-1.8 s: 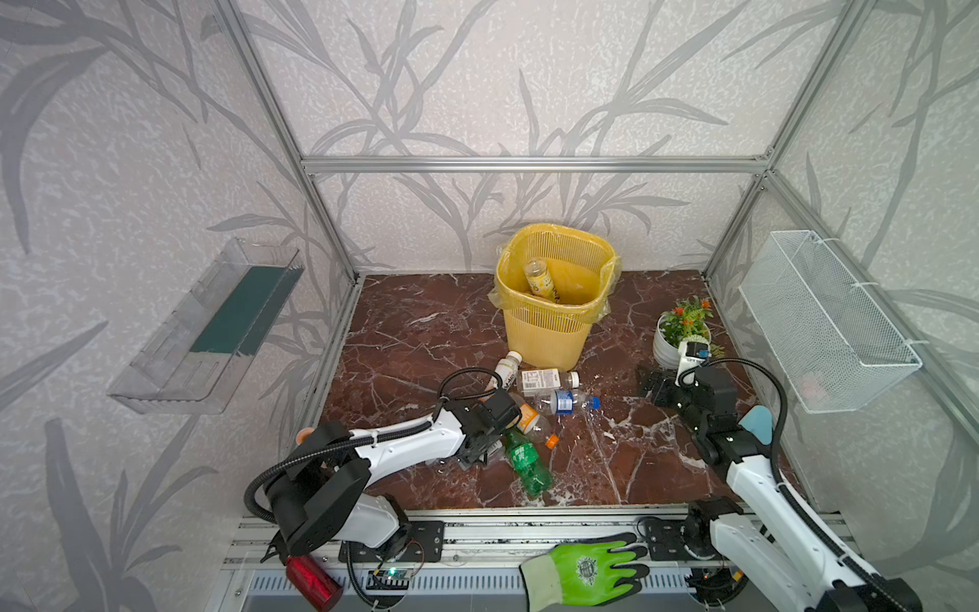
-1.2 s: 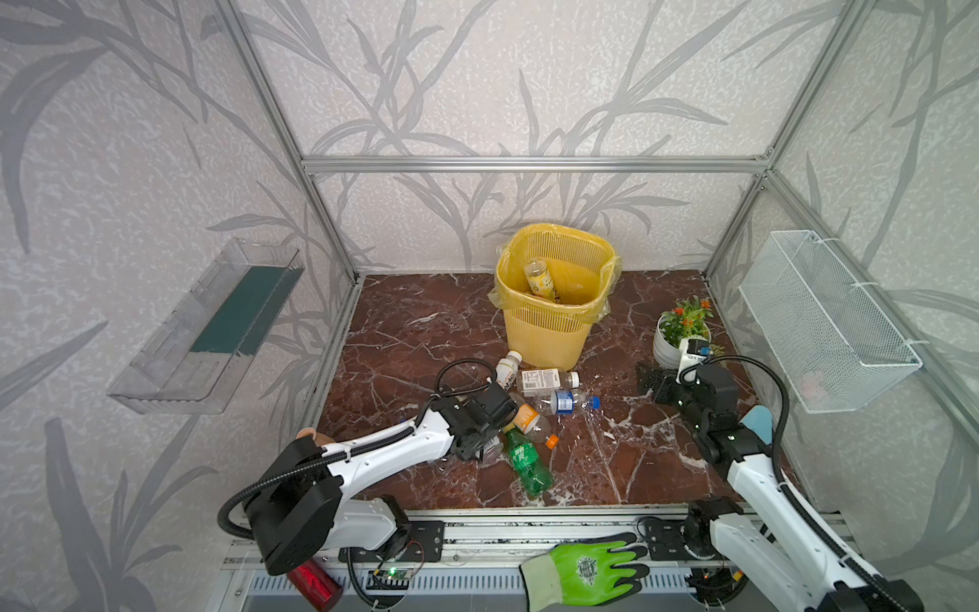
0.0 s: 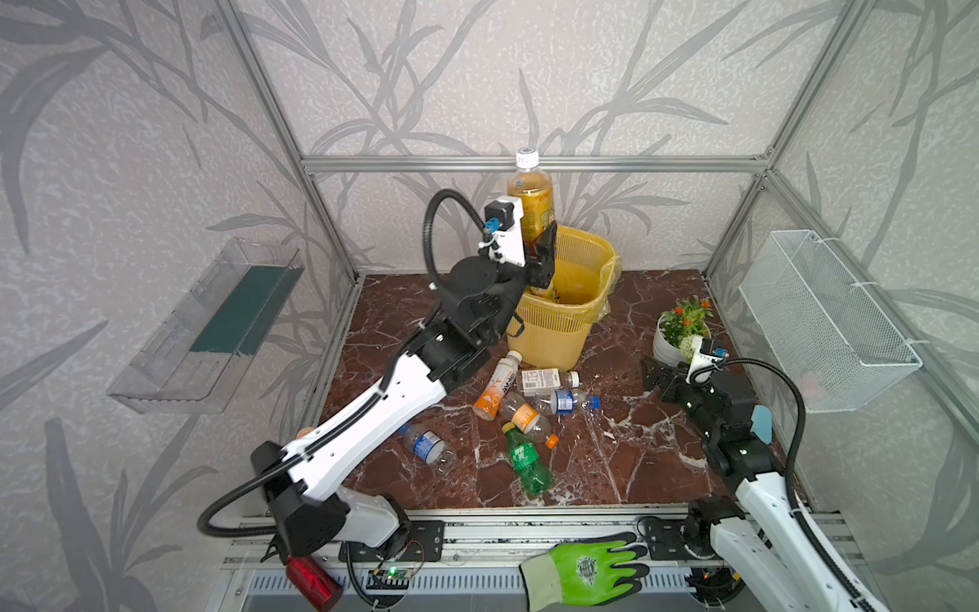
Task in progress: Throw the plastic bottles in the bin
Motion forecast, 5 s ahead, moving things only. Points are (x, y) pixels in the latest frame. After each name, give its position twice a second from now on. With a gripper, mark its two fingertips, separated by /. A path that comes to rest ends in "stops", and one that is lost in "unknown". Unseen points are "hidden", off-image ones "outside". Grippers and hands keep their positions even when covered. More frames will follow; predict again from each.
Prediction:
amber tea bottle with white cap: (531, 202) (555, 292) (551, 285) stops
white and orange drink bottle: (497, 386) (497, 386) (497, 386) (497, 386) (497, 386) (496, 385) (492, 384) (486, 384) (473, 359) (419, 254) (549, 262)
robot's left gripper: (523, 218)/(554, 224) (531, 226)/(577, 238) (500, 274)/(545, 284) (462, 351)/(503, 356) (471, 374)/(502, 379) (479, 379)/(508, 385) (471, 383)/(498, 388) (478, 386)/(496, 390) (473, 370)/(489, 371) (428, 257)/(446, 257) (525, 235)/(562, 241)
robot's right gripper: (643, 357)/(678, 364) (645, 355)/(680, 362) (638, 358)/(670, 366) (632, 361)/(662, 370) stops

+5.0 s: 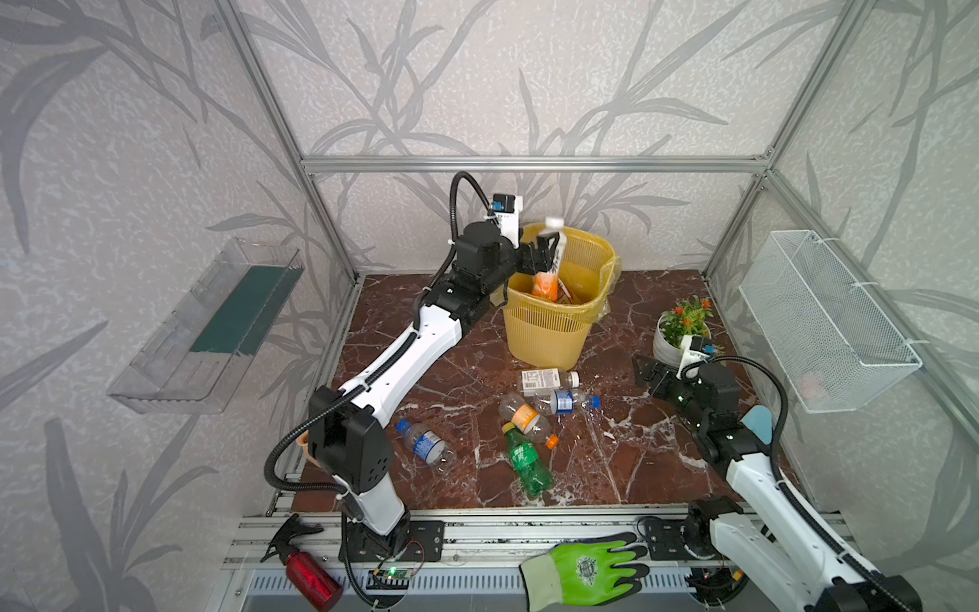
white and orange drink bottle: (548, 260) (569, 293) (575, 301) stops
clear water bottle with blue cap: (427, 445) (427, 445) (427, 445) (427, 445) (427, 445) (434, 437) (441, 389) (462, 258) (535, 223) (552, 291) (552, 291)
robot's left gripper: (526, 229)/(560, 235) (465, 250)/(511, 262) (409, 377)/(447, 356) (399, 453)/(431, 421) (413, 457)/(440, 430) (430, 446)/(449, 429) (444, 391)/(462, 382) (449, 255)/(470, 256) (531, 233)/(568, 238) (497, 242)/(539, 253) (462, 331)/(502, 333)
robot's right gripper: (634, 357)/(662, 366) (630, 360)/(657, 370) (628, 361)/(655, 371) (625, 364)/(652, 374) (624, 364)/(652, 374) (624, 364)/(651, 375) (625, 363)/(652, 374) (634, 360)/(663, 370) (639, 360)/(670, 369) (635, 363)/(664, 373) (615, 369)/(642, 376)

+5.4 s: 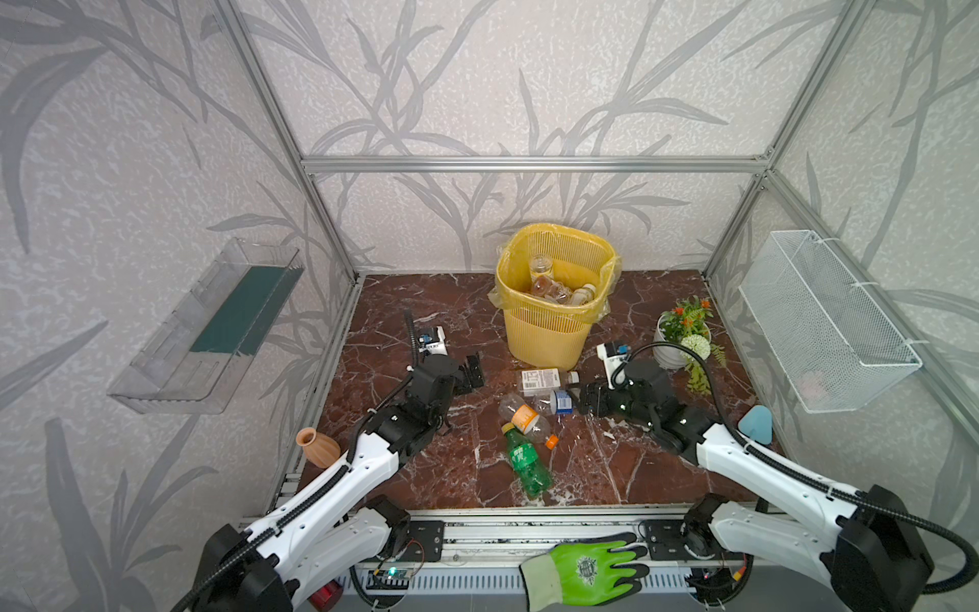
green soda bottle: (526, 461) (526, 461) (526, 461) (520, 464) (511, 453) (537, 396) (613, 332) (561, 262) (570, 267) stops
robot's left gripper: (437, 361)/(476, 354) (414, 375)/(454, 362) (406, 383)/(445, 369) (401, 387)/(442, 372) (398, 389)/(438, 373) (400, 389)/(439, 373) (415, 389)/(453, 376) (422, 388)/(459, 375) (423, 386)/(461, 373) (447, 401)/(484, 389) (475, 422)/(509, 408)
robot's right gripper: (567, 388)/(594, 383) (528, 452)/(554, 435) (512, 471)/(537, 451) (509, 481)/(532, 462) (502, 470)/(521, 452) (523, 414)/(540, 392) (584, 336)/(614, 310) (550, 264)/(584, 245) (589, 264)/(634, 244) (600, 362)/(638, 355) (613, 373)/(651, 374)

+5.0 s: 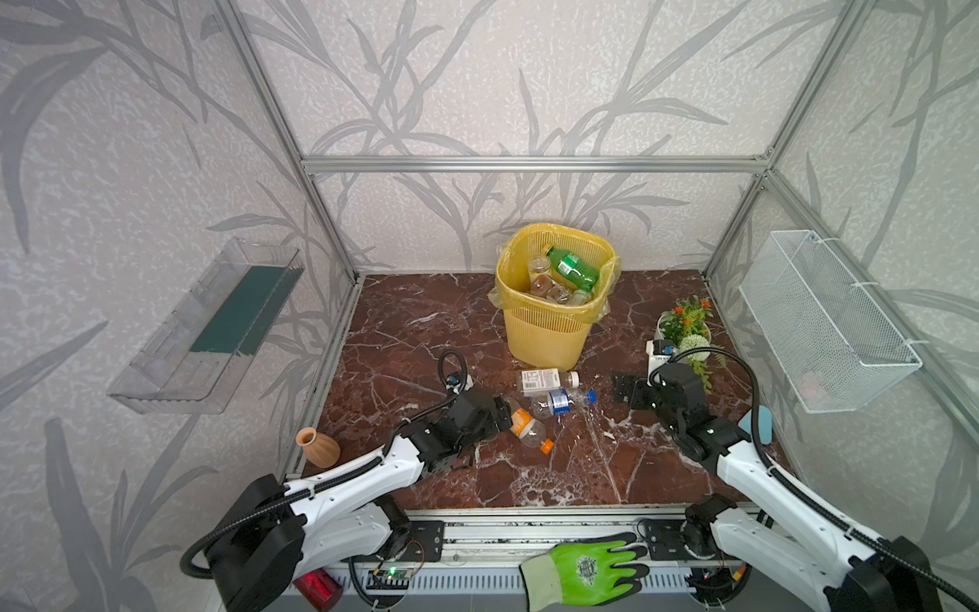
clear bottle with orange cap and label: (523, 425) (523, 425) (524, 425) (524, 425) (525, 425) (486, 369) (462, 260) (554, 256) (546, 254) stops
robot's left gripper: (475, 422)/(509, 408) (497, 427)/(526, 412) (505, 433)/(528, 411) (513, 425)/(530, 406) (511, 420)/(523, 407) (475, 360)/(488, 352) (451, 246)/(473, 246) (517, 242)/(561, 250) (487, 254)/(532, 261) (457, 317)/(498, 315) (448, 361)/(487, 356)
robot's right gripper: (613, 373)/(651, 374) (611, 370)/(648, 372) (612, 373)/(649, 376) (614, 376)/(651, 379) (619, 373)/(657, 378) (625, 370)/(662, 375) (630, 367)/(668, 372) (632, 370)/(670, 375) (627, 372)/(664, 377) (604, 375)/(638, 378) (576, 388)/(607, 395)

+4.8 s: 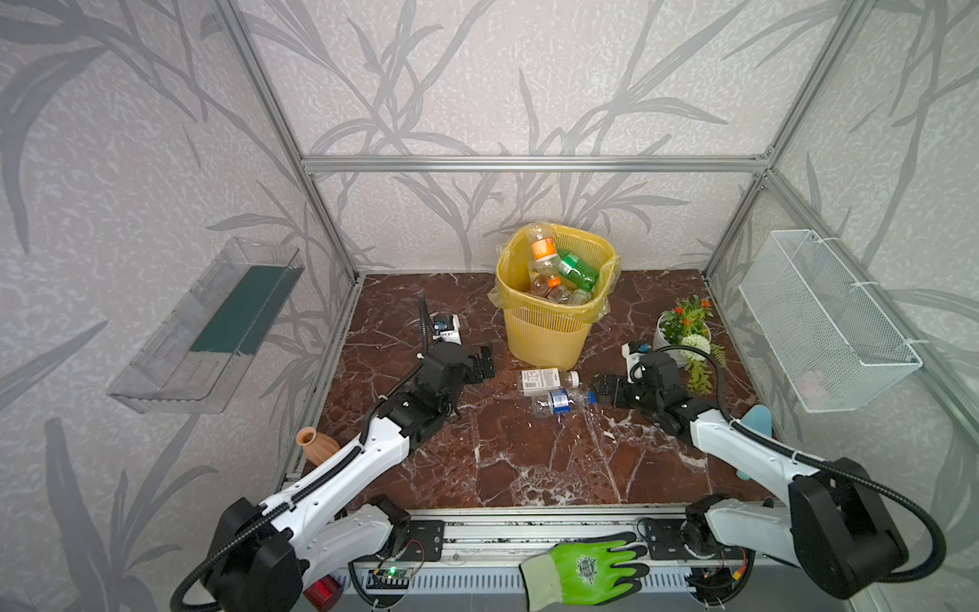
clear water bottle with blue cap: (563, 402) (562, 402) (565, 411) (578, 427) (590, 431) (593, 432) (598, 410) (664, 336) (621, 298) (543, 280) (543, 282)
robot's left gripper: (450, 348)/(490, 344) (447, 364)/(486, 359) (445, 369)/(485, 365) (444, 373)/(483, 368) (443, 377)/(482, 371) (439, 380)/(478, 373) (436, 382)/(475, 374) stops
robot's right gripper: (589, 383)/(621, 386) (566, 396)/(598, 410) (557, 393)/(587, 413) (569, 403)/(598, 415) (574, 429)/(607, 431) (578, 442)/(604, 435) (581, 425)/(600, 419) (645, 334)/(668, 325) (568, 237)/(599, 222) (547, 255)/(588, 237) (568, 290)/(608, 274)

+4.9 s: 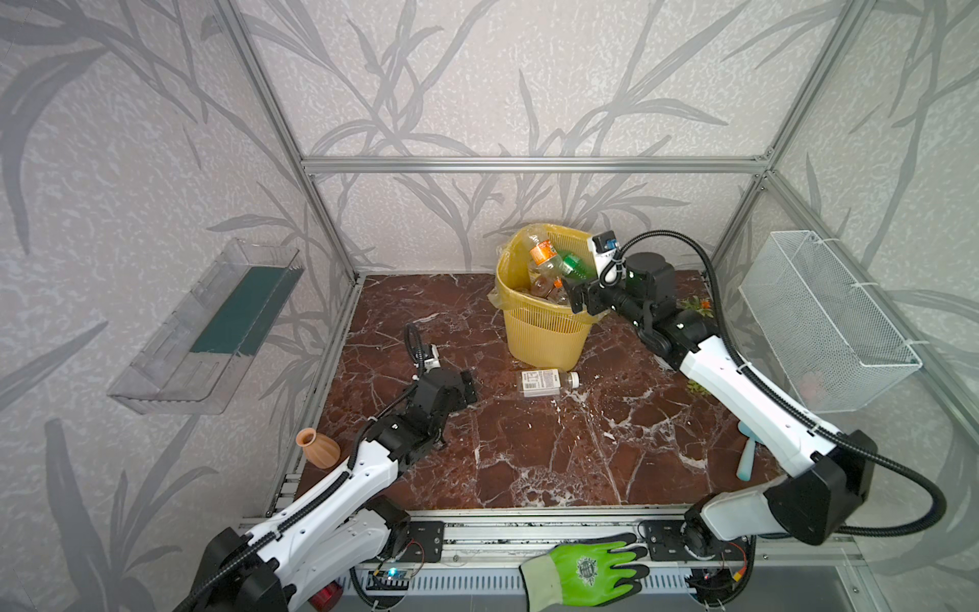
clear bottle with white label and cap: (548, 381) (548, 381) (548, 381) (548, 381) (548, 381) (548, 381) (535, 385) (529, 388) (528, 389) (523, 395) (519, 398)
robot's left gripper: (428, 382)/(468, 373) (461, 384)/(500, 388) (514, 366)/(542, 391) (538, 373)/(559, 400) (537, 372)/(558, 398) (529, 378)/(553, 403) (502, 380)/(533, 400) (449, 370)/(488, 374) (442, 381)/(482, 383) (438, 387)/(478, 388) (437, 389)/(477, 390)
robot's right gripper: (564, 279)/(603, 262) (610, 343)/(648, 339) (610, 372)/(643, 378) (616, 372)/(648, 379) (607, 375)/(635, 382) (569, 370)/(588, 376) (550, 377)/(567, 380) (535, 405)/(557, 401) (529, 394)/(558, 383) (516, 421)/(540, 407) (508, 398)/(538, 379)

